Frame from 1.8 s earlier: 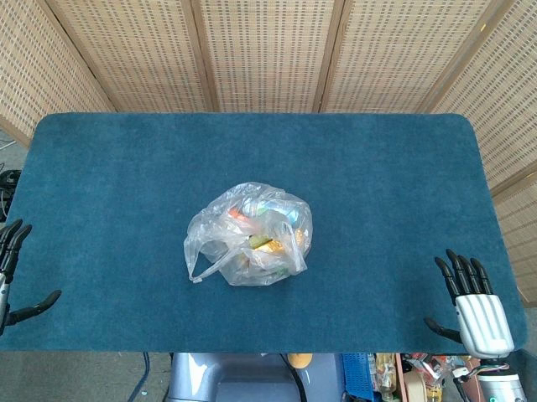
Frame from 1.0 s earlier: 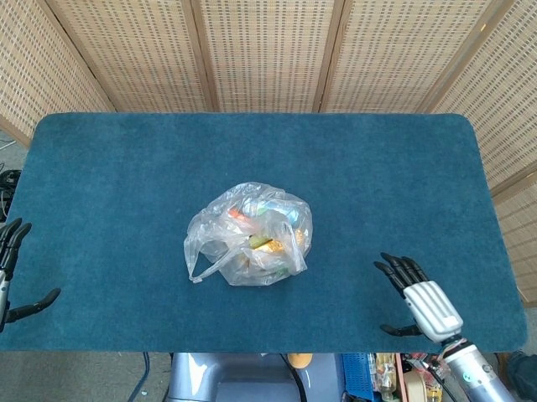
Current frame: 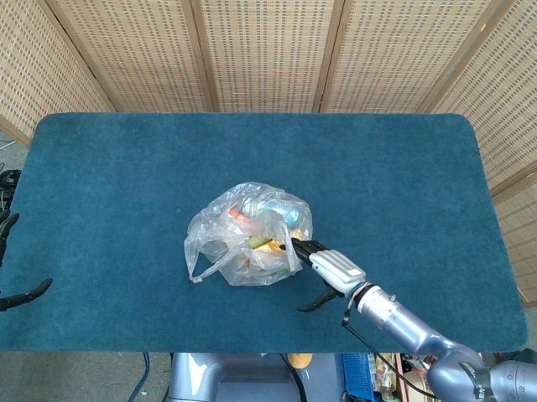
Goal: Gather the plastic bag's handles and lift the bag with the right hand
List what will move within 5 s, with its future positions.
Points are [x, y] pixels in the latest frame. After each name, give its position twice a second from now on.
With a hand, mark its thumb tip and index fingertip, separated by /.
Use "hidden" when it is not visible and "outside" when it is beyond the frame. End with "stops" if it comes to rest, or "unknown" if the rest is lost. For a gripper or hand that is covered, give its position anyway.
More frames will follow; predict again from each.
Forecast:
left robot hand: [51, 280]/[18, 214] [46, 276]/[10, 210] [46, 276]/[11, 210] [47, 275]/[12, 210] [51, 269]/[22, 206] [78, 257]/[73, 204] [118, 256]/[131, 222] [153, 262]/[168, 240] [181, 270]/[199, 252] [190, 270]/[206, 255] [195, 262]/[203, 254]
right robot hand: [298, 309]/[280, 246] [263, 305]/[250, 242] [247, 289]/[235, 236] [239, 277]/[228, 238] [244, 274]/[231, 250] [247, 273]/[238, 253] [251, 269]/[242, 249] [254, 262]/[245, 243] [254, 261]/[247, 242] [256, 260]/[248, 241] [259, 259]/[252, 240]

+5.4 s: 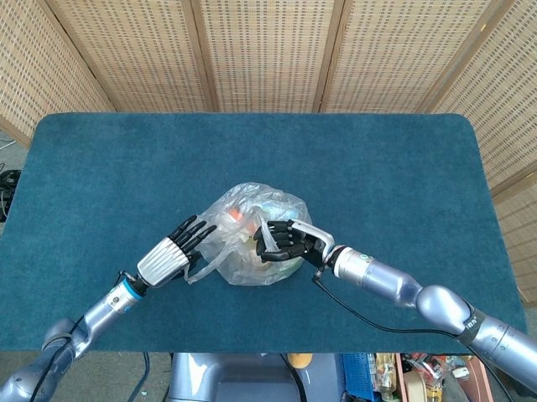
left robot hand: [199, 255]/[200, 254] [190, 255]/[190, 255] [188, 239]/[190, 231] [194, 223]/[195, 206] [209, 215]/[217, 185] [225, 209]/[242, 179] [232, 203]/[253, 168] [237, 201]/[259, 163] [240, 196]/[263, 158] [241, 192]/[265, 155] [242, 191]/[266, 152]
right robot hand: [262, 257]/[254, 240] [263, 261]/[255, 242] [258, 262]/[250, 243] [250, 262]/[242, 242] [242, 253]/[236, 234] [233, 242]/[229, 233] [228, 235]/[224, 231] [224, 232]/[217, 228] [223, 231]/[216, 229] [223, 230]/[214, 231] [220, 232]/[211, 234]

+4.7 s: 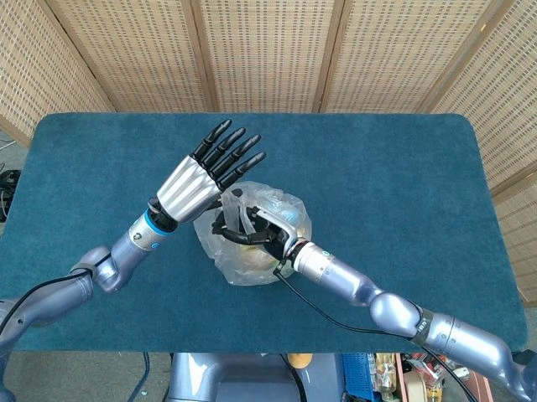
left robot hand: [242, 192]/[266, 154] [242, 190]/[266, 151] [241, 189]/[264, 149] [238, 188]/[261, 148] [234, 192]/[257, 153] [221, 202]/[240, 157] [196, 206]/[204, 146] [111, 192]/[99, 126] [65, 221]/[31, 156] [55, 236]/[2, 165] [46, 249]/[0, 180]
right robot hand: [222, 230]/[213, 232] [219, 233]/[210, 234] [218, 231]/[207, 235] [229, 226]/[212, 243] [240, 228]/[225, 252] [248, 225]/[233, 250] [249, 224]/[234, 250] [245, 216]/[230, 240] [232, 233]/[225, 250] [232, 232]/[229, 251] [230, 224]/[226, 239]

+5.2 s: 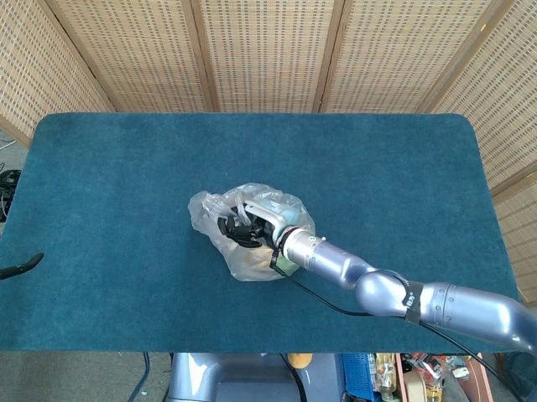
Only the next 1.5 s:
clear plastic bag of groceries: [253, 229] [243, 218] [233, 207] [222, 205]
right robot hand: [230, 220]/[225, 234] [211, 201]/[203, 215] [189, 165]/[180, 180] [179, 141]/[169, 155]

